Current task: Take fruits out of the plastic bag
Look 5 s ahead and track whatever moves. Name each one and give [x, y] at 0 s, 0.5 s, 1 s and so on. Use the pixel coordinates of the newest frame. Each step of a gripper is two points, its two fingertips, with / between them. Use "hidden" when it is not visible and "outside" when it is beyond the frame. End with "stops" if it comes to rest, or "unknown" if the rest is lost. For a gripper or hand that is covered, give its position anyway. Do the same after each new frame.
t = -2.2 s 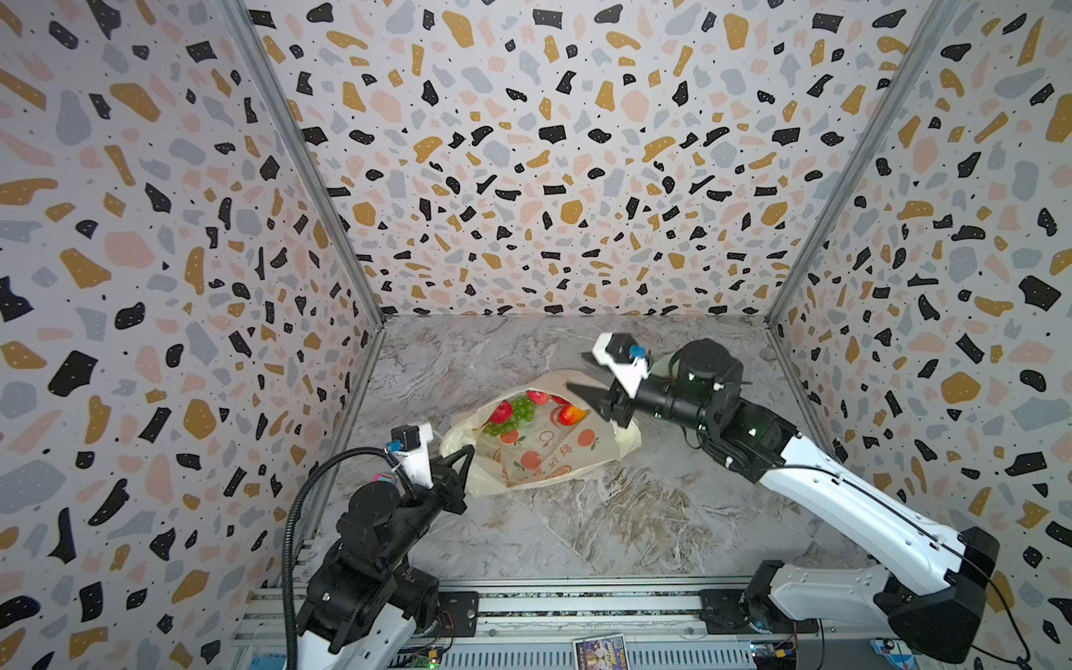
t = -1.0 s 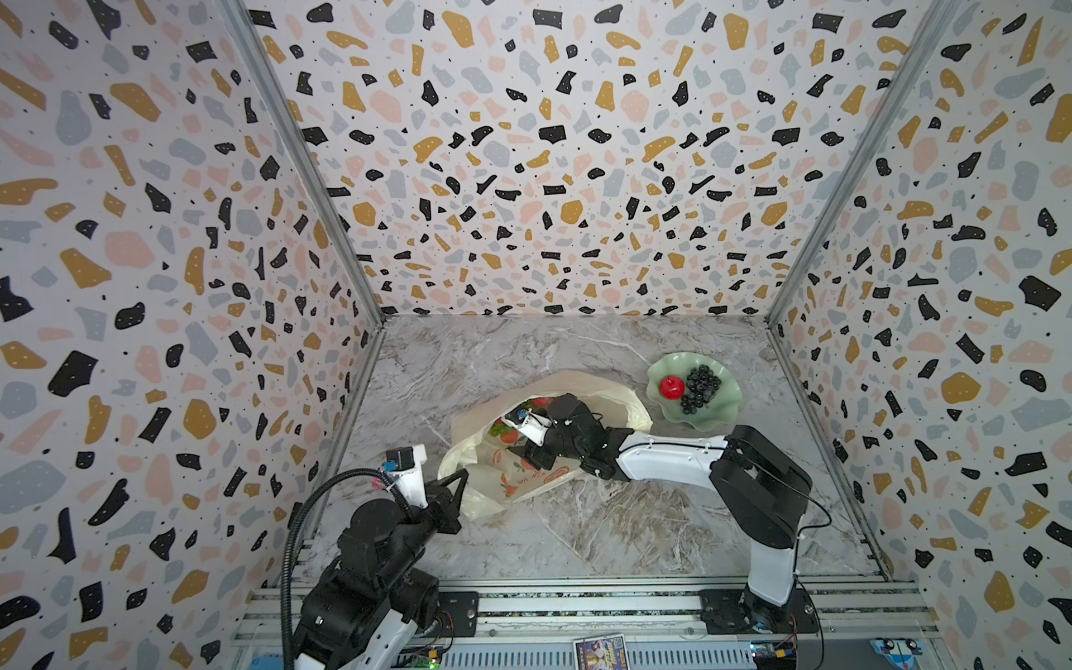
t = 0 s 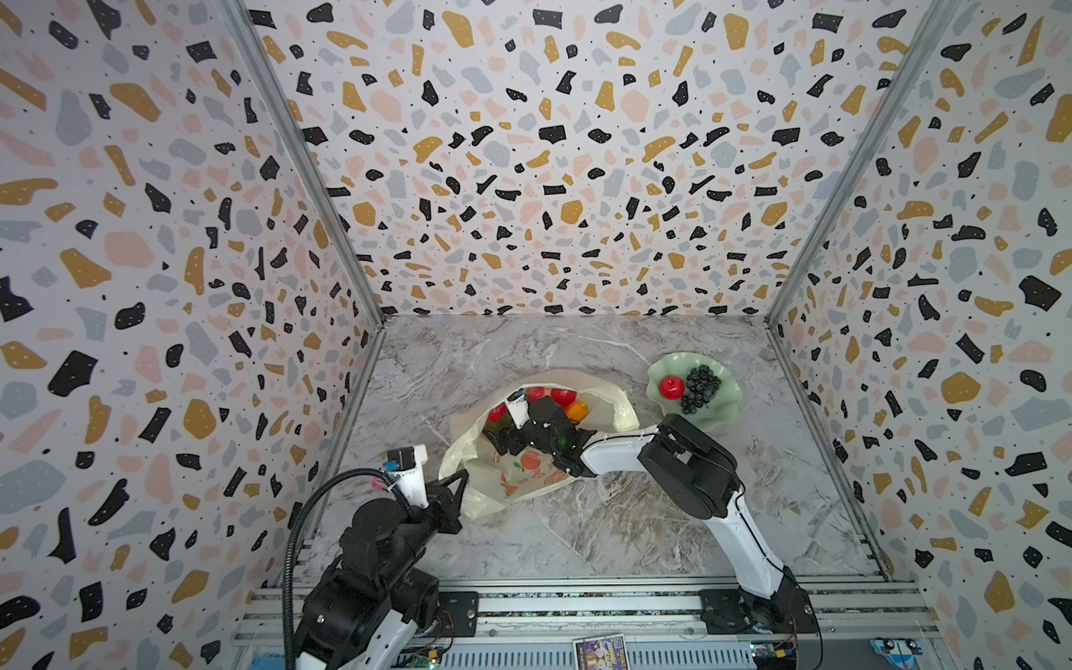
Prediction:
red apple: [498, 414] [498, 412] [503, 410] [504, 407] [510, 408] [523, 423] [570, 407] [624, 384] [679, 361] [695, 372] [701, 387]
red strawberry: [538, 394] [536, 392] [538, 390] hidden hidden hidden hidden hidden [558, 410] stops
robot's right gripper: [483, 429]/[507, 411] [478, 419]/[502, 405] [486, 416]/[503, 406] [490, 411]/[505, 399] [503, 418]/[517, 401] [522, 438]/[530, 414] [532, 420]/[539, 393] [592, 358]/[609, 339] [671, 350]/[690, 347] [694, 384]/[709, 390] [694, 390]/[709, 396]

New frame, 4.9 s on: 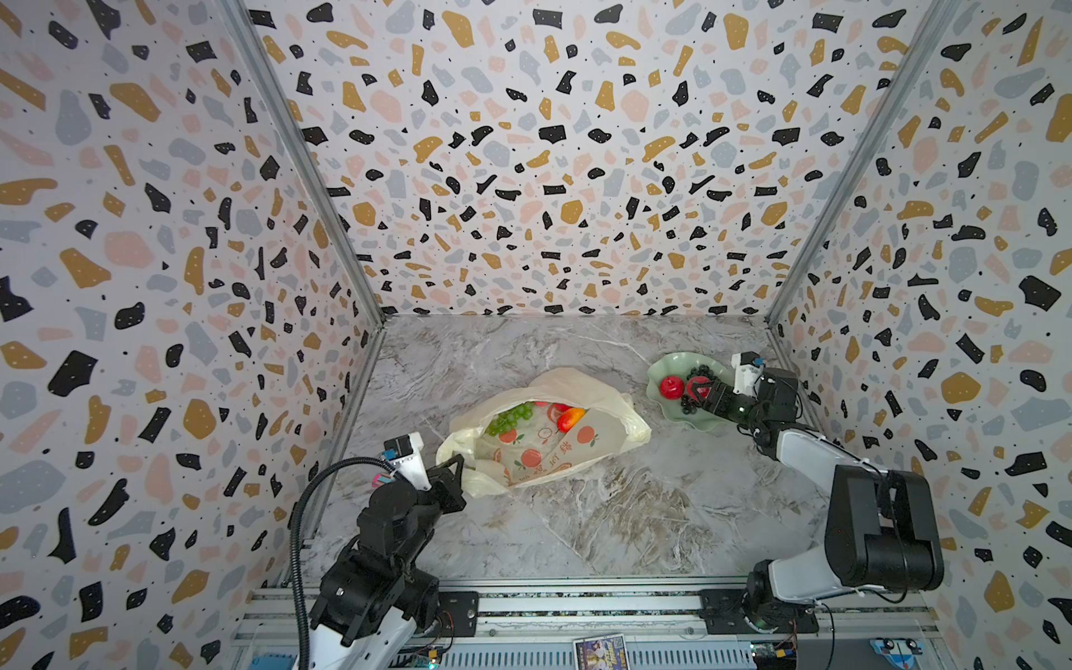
red apple: [700, 387] [703, 389] [705, 391] [707, 392] [707, 391] [710, 389] [707, 389] [709, 394] [710, 401] [702, 405] [693, 408]
robot's right gripper: [693, 387]/[708, 394] [699, 392]/[716, 399] [700, 393]/[720, 400] [699, 393]/[724, 402] [699, 392]/[726, 402] [702, 388]/[729, 398] [699, 388]/[728, 401] [703, 391]/[730, 406] [705, 403]/[736, 418] [700, 409]/[730, 424] [700, 400]/[729, 413]

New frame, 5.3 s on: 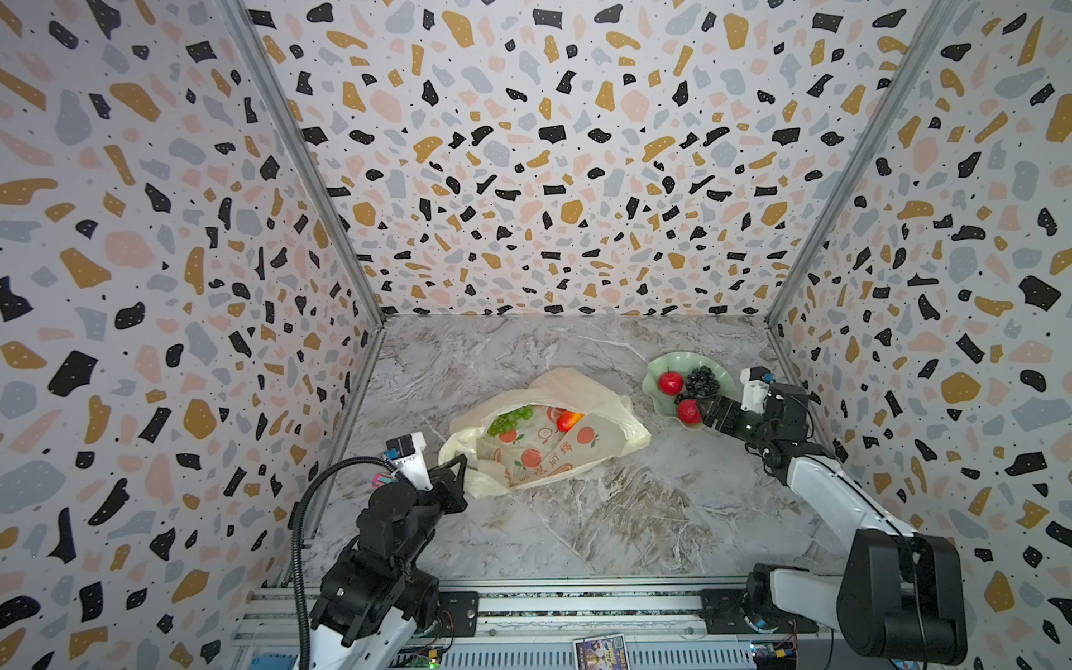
robot's left gripper: [464, 458]/[464, 458] [470, 469]/[470, 469] [469, 481]/[469, 481] [471, 483]/[471, 483] [469, 487]/[469, 487] [469, 479]/[469, 479] [471, 468]/[471, 468] stops
robot's right gripper: [696, 402]/[722, 412] [604, 401]/[619, 380] [517, 494]/[516, 474] [530, 457]/[531, 442] [539, 441]/[545, 420] [553, 430]/[568, 407] [543, 454]/[555, 428] [529, 459]/[531, 447] [542, 426]/[556, 402] [545, 409]/[566, 394] [528, 415]/[545, 406]

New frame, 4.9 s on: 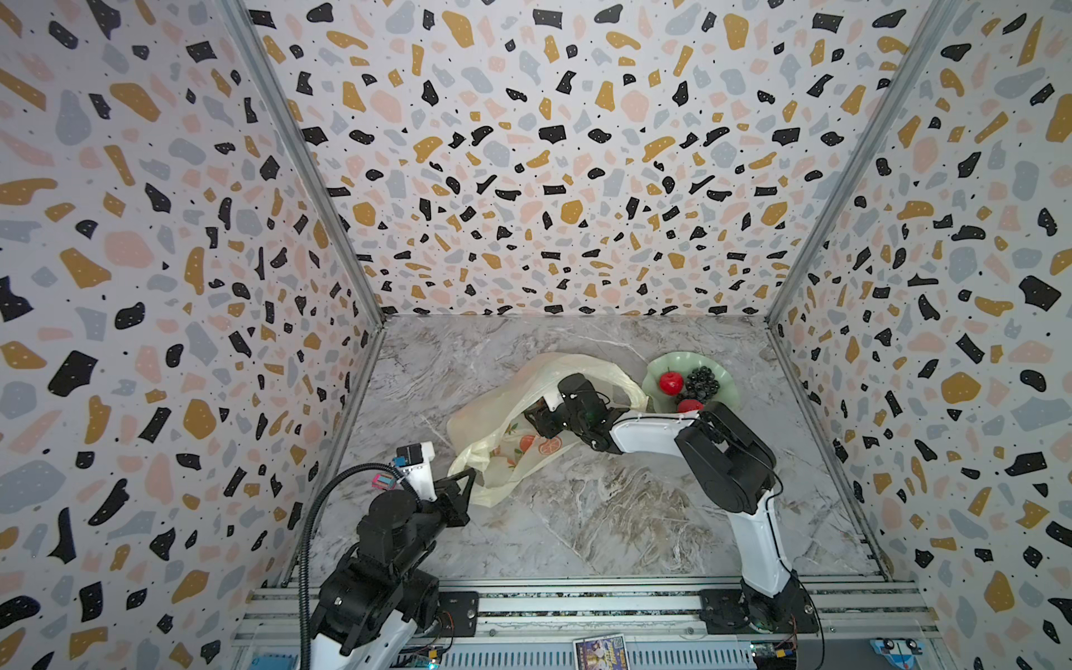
cream plastic bag: [543, 420] [549, 424] [556, 425] [563, 427] [566, 426] [565, 425] [565, 424] [558, 425] [556, 425] [549, 422] [547, 422]
robot's right gripper: [527, 413]/[543, 403] [556, 423]/[574, 415] [564, 421]/[589, 413] [569, 410]/[594, 412] [567, 398]/[585, 404] [543, 405]/[560, 405] [529, 406]/[545, 408] [521, 410]/[533, 411] [527, 414]/[529, 414] [526, 407]/[527, 407] [537, 423]/[539, 422]

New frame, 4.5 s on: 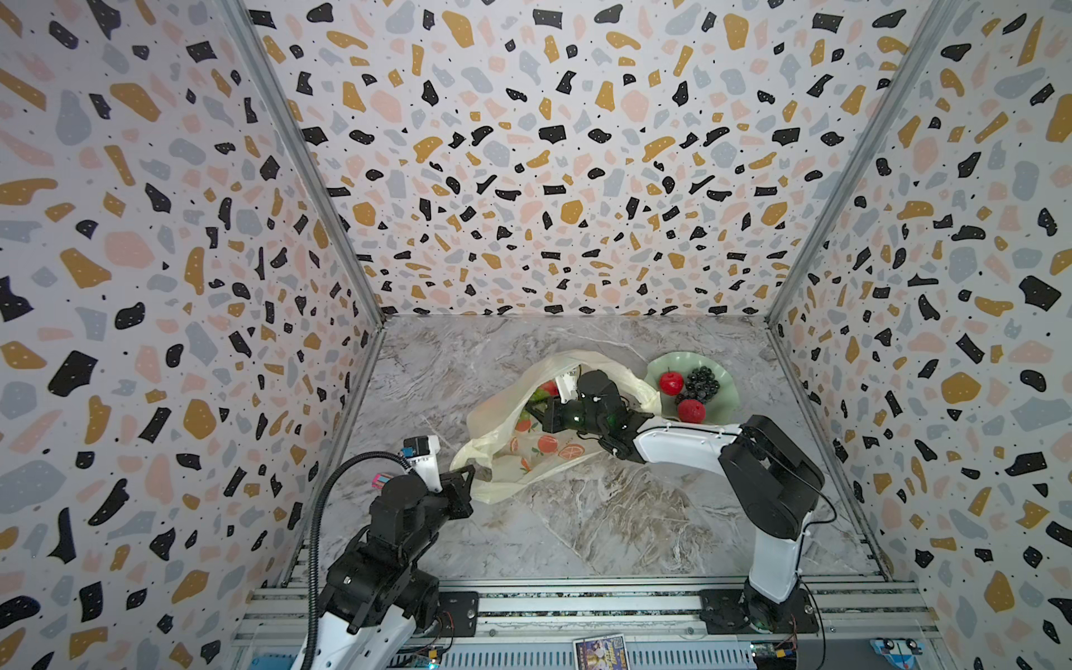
green grape bunch: [538, 404] [534, 419] [547, 419] [606, 399] [674, 375] [709, 368] [691, 368] [677, 356] [668, 370] [672, 372] [680, 363]
robot's left gripper: [473, 469]/[473, 469] [473, 459]/[473, 459] [473, 459]/[473, 459] [471, 458]/[471, 458] [471, 458]/[471, 458] [470, 458]/[470, 458] [470, 457]/[470, 457] [469, 457]/[469, 457] [468, 457]/[468, 457] [467, 457]/[467, 457] [473, 446]/[473, 446]
robot's right gripper: [526, 407]/[527, 407] [537, 423]/[539, 422] [557, 421]/[558, 418] [614, 374]/[615, 372] [683, 339]/[686, 339] [722, 375]/[724, 376] [700, 362]/[702, 363] [685, 362]/[691, 363] [667, 365]/[684, 367] [671, 339]/[689, 340] [591, 371]/[602, 349]

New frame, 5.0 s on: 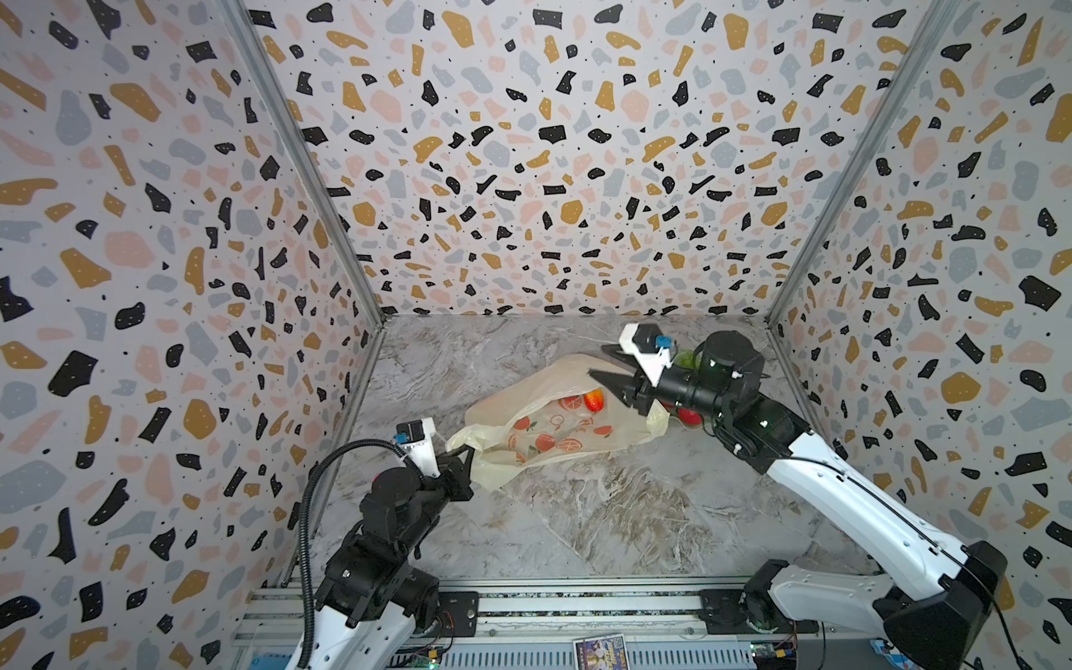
cream plastic bag: [558, 420] [558, 420] [558, 420] [558, 420] [558, 420] [559, 419] [560, 417] [563, 412] [567, 411] [571, 412] [578, 412]
orange-red mango: [593, 399] [593, 399] [591, 399] hidden hidden hidden hidden hidden hidden hidden [559, 392]
red strawberry: [569, 399] hidden [569, 399] hidden [570, 397] [572, 396] [573, 394] [572, 393] [571, 397] [574, 407] [577, 422]
robot's right gripper: [591, 371]/[602, 349] [531, 445]/[532, 416] [529, 448]/[529, 425] [553, 434]/[555, 416] [567, 420]/[573, 401] [574, 401]/[591, 385] [572, 402]/[594, 392] [570, 390]/[594, 386] [577, 393]/[593, 391] [577, 392]/[593, 388] [557, 404]/[564, 396]

